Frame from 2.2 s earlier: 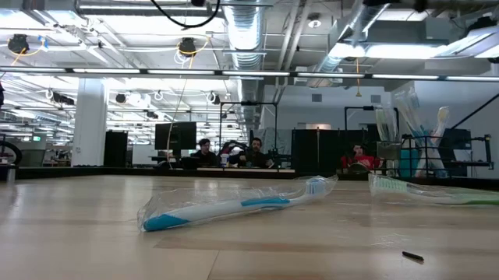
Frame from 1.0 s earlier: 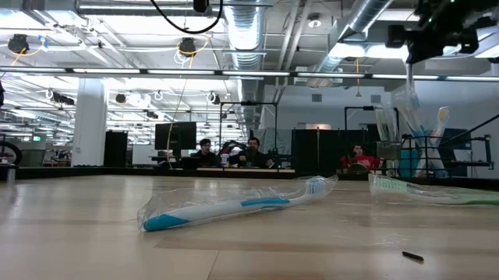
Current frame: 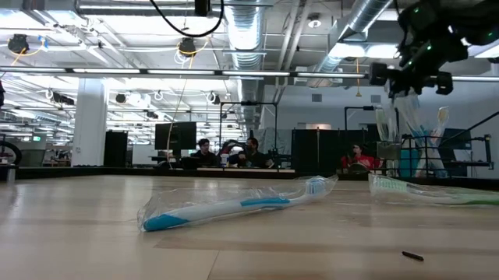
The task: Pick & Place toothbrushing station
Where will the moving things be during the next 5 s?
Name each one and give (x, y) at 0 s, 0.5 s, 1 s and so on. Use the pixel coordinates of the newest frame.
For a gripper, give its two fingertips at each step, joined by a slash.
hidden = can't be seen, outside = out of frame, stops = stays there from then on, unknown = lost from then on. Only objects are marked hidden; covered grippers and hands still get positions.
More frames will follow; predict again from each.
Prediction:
wrapped white toothbrush: (392, 114) (391, 120) (389, 127) (387, 132) stops
robot's right gripper: (391, 95)/(391, 95) (386, 110)/(387, 110) (392, 122)/(393, 122) (390, 123)/(394, 124) (386, 106)/(394, 107) (385, 82)/(395, 85) (385, 79)/(386, 80) (392, 95)/(392, 95) (389, 95)/(389, 95) (393, 102)/(393, 102) (396, 105)/(396, 105)

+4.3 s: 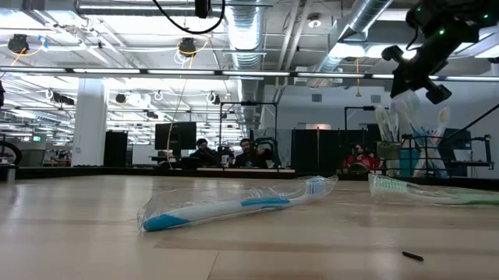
robot's left gripper: outside outside outside outside outside outside outside outside outside (301, 15)/(301, 15) (263, 74)/(263, 74)
robot's right gripper: (391, 97)/(391, 97) (393, 102)/(393, 102) (392, 90)/(392, 90) (400, 102)/(400, 102) (390, 96)/(390, 96) (366, 16)/(366, 16) outside outside outside outside outside

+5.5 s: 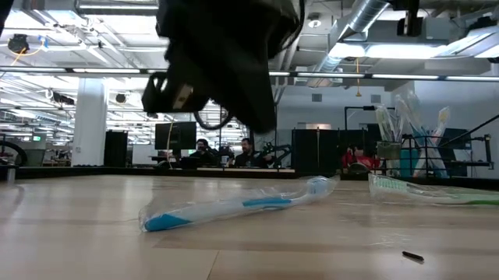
robot's left gripper: (264, 131)/(264, 131) (247, 192)/(247, 192) (220, 196)/(220, 196) (243, 156)/(256, 147) (278, 141)/(296, 128) (350, 104)/(367, 86) (330, 119)/(346, 105) (316, 99)/(317, 98) (254, 39)/(255, 38) (249, 22)/(250, 22) (253, 19)/(253, 18)
robot's right gripper: outside outside outside outside/(368, 2) outside/(369, 4) outside/(370, 2) (417, 13)/(417, 15) (445, 14)/(445, 14) (477, 70)/(477, 70) (481, 128)/(472, 133) (457, 167)/(435, 173)

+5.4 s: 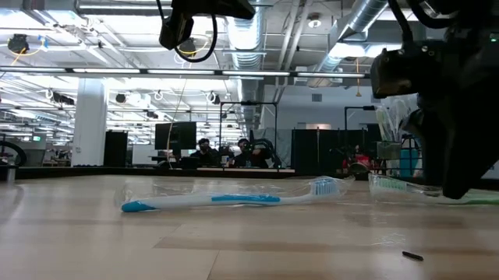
wrapped green and white toothbrush: (451, 196) (451, 196) (451, 196) (448, 184) (426, 121) (400, 72) (389, 25) hidden hidden hidden hidden
robot's left gripper: (253, 17)/(253, 16) (254, 15)/(254, 15) (254, 12)/(255, 12) (255, 11)/(255, 11) (256, 9)/(256, 9) (257, 5)/(257, 5) outside outside outside outside outside
robot's right gripper: (452, 196)/(434, 195) (460, 210)/(443, 209) (454, 209)/(447, 209) (460, 209)/(459, 209) (406, 131)/(406, 131) (347, 75)/(347, 75) (334, 4)/(334, 4) outside outside outside outside

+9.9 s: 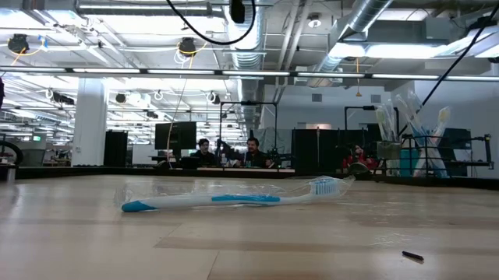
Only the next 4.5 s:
wrapped green and white toothbrush: hidden hidden hidden hidden hidden hidden hidden (329, 4) (334, 8) (339, 12)

